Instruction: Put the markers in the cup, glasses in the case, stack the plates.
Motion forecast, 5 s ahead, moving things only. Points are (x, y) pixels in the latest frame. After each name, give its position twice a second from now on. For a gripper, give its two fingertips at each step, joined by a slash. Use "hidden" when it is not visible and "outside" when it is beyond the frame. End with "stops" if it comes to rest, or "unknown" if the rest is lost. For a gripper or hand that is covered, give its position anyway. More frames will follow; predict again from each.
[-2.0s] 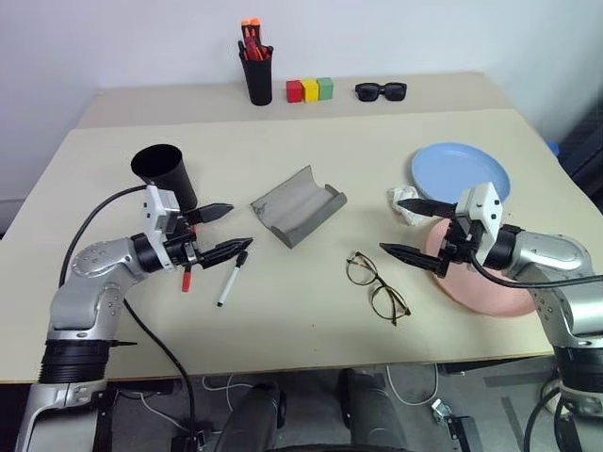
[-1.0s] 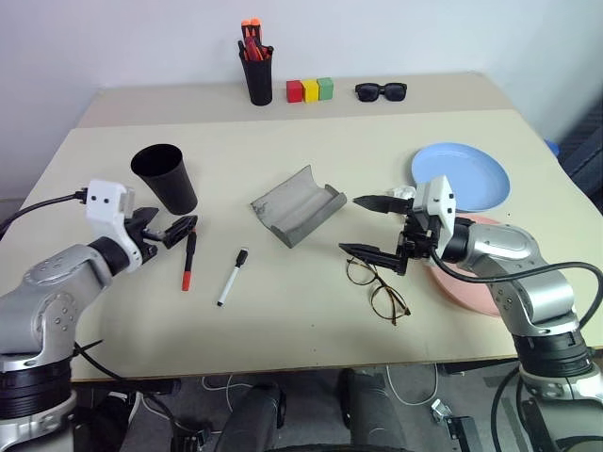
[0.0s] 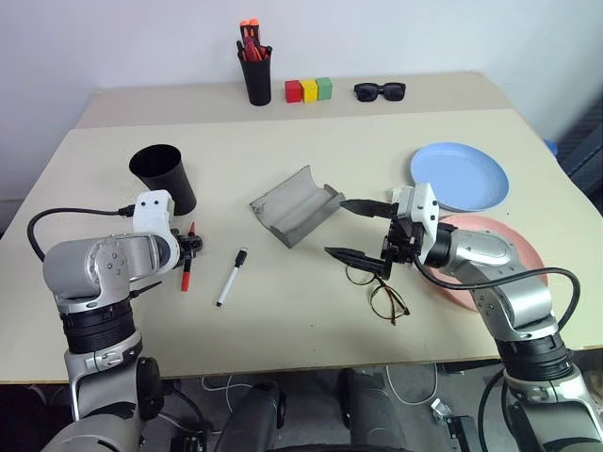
red and black marker: (189, 257) (200, 208) (200, 145) (181, 166) (171, 183) stops
white marker with black cap: (232, 278) (232, 278) (232, 278) (232, 278) (232, 278) (232, 278) (232, 278) (235, 238) (144, 93) (137, 114) (150, 155)
left gripper: (183, 241)/(199, 242) (197, 192)/(205, 192) (187, 115)/(205, 116) (146, 111)/(184, 113) (146, 106)/(193, 113) (207, 220)/(245, 234) (222, 255)/(259, 270) (234, 222)/(242, 226) (136, 80)/(146, 80) (127, 100)/(137, 99) (180, 134)/(203, 140)

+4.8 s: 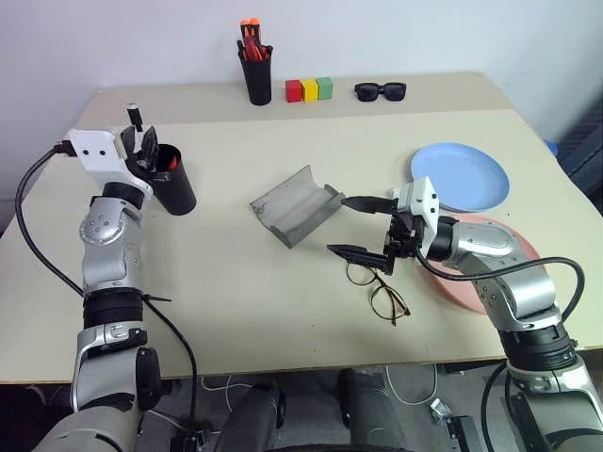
white marker with black cap: (145, 141) (157, 176) (162, 190) (162, 190) hidden hidden hidden (162, 190) stops
gray glasses case: (298, 207) (298, 207) (298, 207) (296, 211) (274, 216) (274, 226) (274, 233) stops
tortoiseshell eyeglasses: (377, 286) (377, 286) (377, 286) (377, 286) (377, 286) (377, 286) (377, 286) (378, 286) (383, 284) (348, 223) (299, 208)
left gripper: (133, 124)/(153, 125) (252, 148)/(278, 163) (309, 189)/(334, 205) (312, 221)/(323, 228) (275, 227)/(281, 234) (277, 226)/(278, 253) (269, 227)/(267, 265) (253, 232)/(252, 271) (250, 235)/(247, 277) (233, 232)/(237, 270) (218, 237)/(227, 273)
right gripper: (340, 202)/(326, 247) (356, 192)/(339, 235) (375, 191)/(355, 233) (384, 189)/(361, 231) (380, 186)/(357, 227) (380, 200)/(360, 239) (386, 228)/(364, 261) (390, 264)/(371, 283) (387, 274)/(380, 281) (349, 218)/(343, 224) (301, 206)/(295, 212)

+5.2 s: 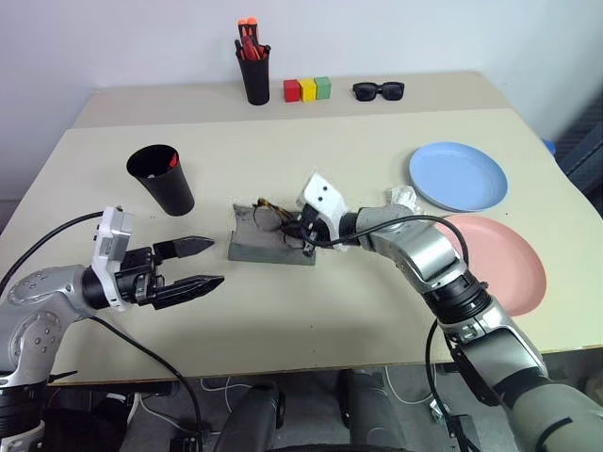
gray glasses case: (274, 233) (273, 239) (272, 244) (278, 244) (275, 247) (267, 268) (263, 280) stops
tortoiseshell eyeglasses: (284, 225) (277, 238) (271, 249) (277, 248) (274, 250) (267, 267) hidden hidden hidden hidden hidden
pink plate: (485, 265) (485, 265) (485, 265) (485, 265) (485, 265) (485, 265) (485, 265) (485, 265) (489, 268) (494, 271) (483, 186)
left gripper: (215, 242)/(225, 278) (218, 235)/(229, 271) (221, 226)/(235, 261) (245, 171)/(258, 187) (267, 202)/(273, 206) (263, 234)/(269, 240) (258, 205)/(270, 220) (261, 189)/(269, 218) (269, 198)/(273, 231) (276, 203)/(278, 242) (278, 198)/(284, 236)
right gripper: (285, 223)/(280, 229) (283, 225)/(277, 250) (282, 224)/(274, 261) (325, 181)/(307, 209) (355, 198)/(335, 226) (358, 194)/(337, 222) (363, 187)/(341, 216) (455, 235)/(426, 258) (467, 269)/(447, 286) (472, 298)/(464, 305) (476, 202)/(466, 211)

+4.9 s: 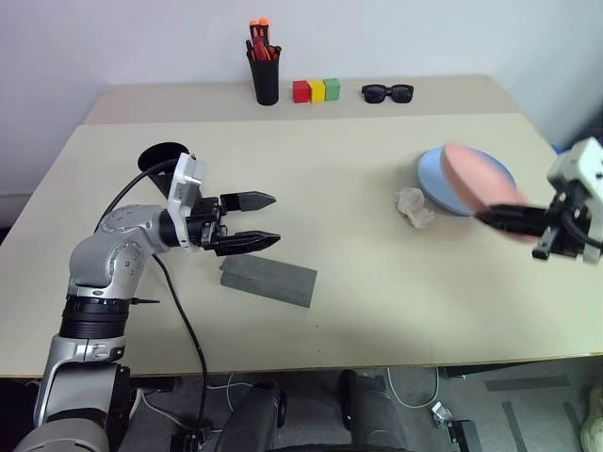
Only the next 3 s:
pink plate: (489, 191) (457, 165) (454, 172) (454, 172) (454, 172) (447, 170) (452, 172)
crumpled white tissue: (415, 207) (406, 204) (406, 204) (407, 187) (408, 169) (422, 170) (426, 173)
left gripper: (276, 200)/(281, 237) (285, 192)/(295, 231) (274, 193)/(287, 230) (272, 193)/(286, 229) (270, 192)/(284, 229) (266, 195)/(281, 230) (241, 209)/(258, 244)
right gripper: (485, 206)/(474, 216) (437, 186)/(433, 192) (431, 143)/(400, 162) (422, 152)/(401, 165) (413, 161)/(402, 167) (442, 142)/(420, 155) (379, 186)/(366, 224)

